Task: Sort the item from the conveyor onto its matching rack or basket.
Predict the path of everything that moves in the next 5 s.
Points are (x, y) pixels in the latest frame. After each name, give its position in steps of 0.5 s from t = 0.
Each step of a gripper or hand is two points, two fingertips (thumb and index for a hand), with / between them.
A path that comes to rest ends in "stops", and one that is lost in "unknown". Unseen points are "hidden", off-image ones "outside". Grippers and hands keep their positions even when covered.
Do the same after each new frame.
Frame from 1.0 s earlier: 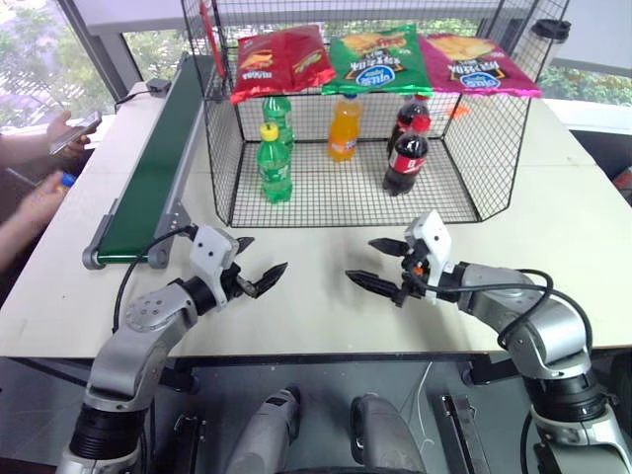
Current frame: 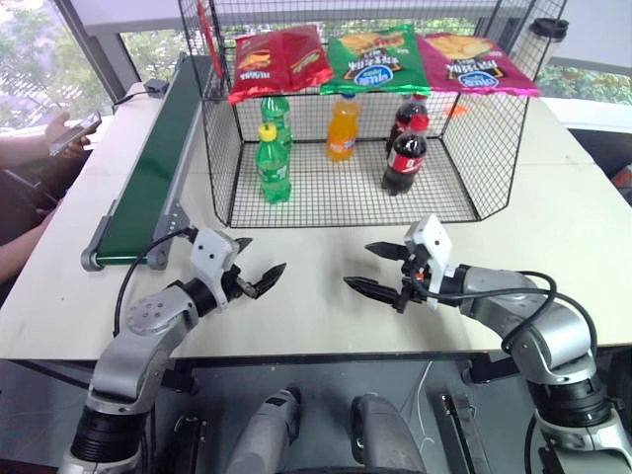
orange soda bottle with blue cap: hidden (72, 130) (170, 65) (160, 87) (146, 113) (130, 144) (110, 183) (104, 212) (168, 192) (286, 219) (306, 232)
left gripper: (253, 239)/(286, 263) (245, 236)/(281, 258) (199, 222)/(241, 237) (101, 219)/(151, 226) (70, 224)/(124, 224) (83, 219)/(135, 221) (90, 219)/(142, 222) (108, 219)/(158, 224) (173, 209)/(214, 219) (288, 231)/(314, 255) (303, 243)/(330, 270)
right gripper: (364, 247)/(343, 279) (362, 245)/(341, 278) (353, 236)/(332, 271) (338, 234)/(321, 274) (332, 229)/(316, 269) (333, 228)/(317, 268) (334, 228)/(317, 268) (334, 228)/(318, 268) (332, 224)/(315, 266) (327, 216)/(311, 260) (327, 208)/(309, 253)
human hand on the left: (58, 202)/(64, 216) (61, 108)/(91, 101) (142, 48)/(158, 57) (14, 122)/(41, 138) outside outside outside outside outside outside outside

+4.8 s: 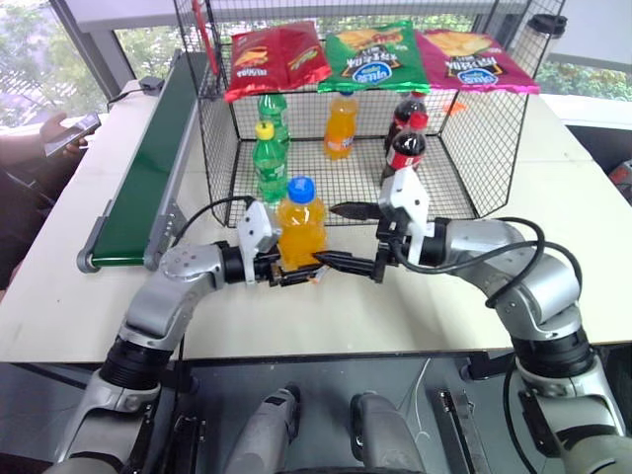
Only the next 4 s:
orange soda bottle with blue cap: (301, 229) (313, 236) (318, 238) (319, 234) (323, 215) (331, 181) (336, 169) (340, 171) (342, 171)
left gripper: (299, 241)/(326, 267) (310, 247)/(336, 274) (313, 249)/(340, 277) (310, 244)/(339, 276) (288, 222)/(322, 259) (256, 212)/(292, 239) (246, 208)/(283, 232) (251, 209)/(288, 233) (257, 210)/(293, 234)
right gripper: (329, 209)/(312, 254) (324, 205)/(305, 251) (318, 211)/(303, 248) (318, 213)/(304, 244) (325, 196)/(309, 223) (331, 164)/(316, 184) (341, 150)/(322, 169) (352, 148)/(328, 168) (369, 160)/(340, 184)

